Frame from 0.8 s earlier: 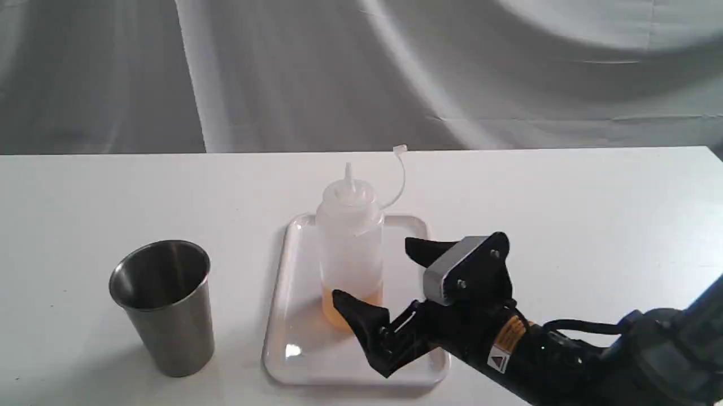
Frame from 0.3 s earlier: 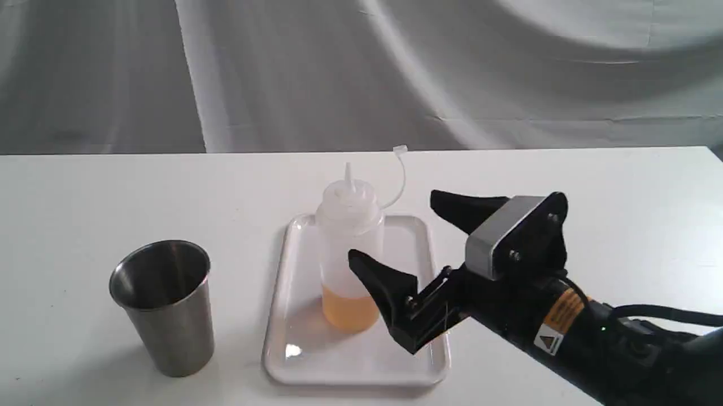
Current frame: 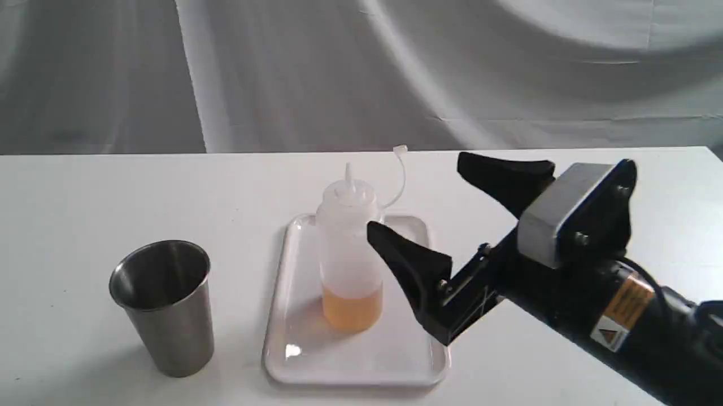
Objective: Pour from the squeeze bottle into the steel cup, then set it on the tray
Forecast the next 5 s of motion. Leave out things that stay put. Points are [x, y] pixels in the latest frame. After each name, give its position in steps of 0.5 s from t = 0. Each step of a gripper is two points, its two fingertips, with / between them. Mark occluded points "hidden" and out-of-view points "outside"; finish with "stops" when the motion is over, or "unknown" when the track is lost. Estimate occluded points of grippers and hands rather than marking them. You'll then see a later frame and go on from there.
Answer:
robot's right gripper: [375, 229]/[461, 162] [436, 163]/[539, 93] [623, 103]/[624, 103] outside outside outside outside outside outside outside outside

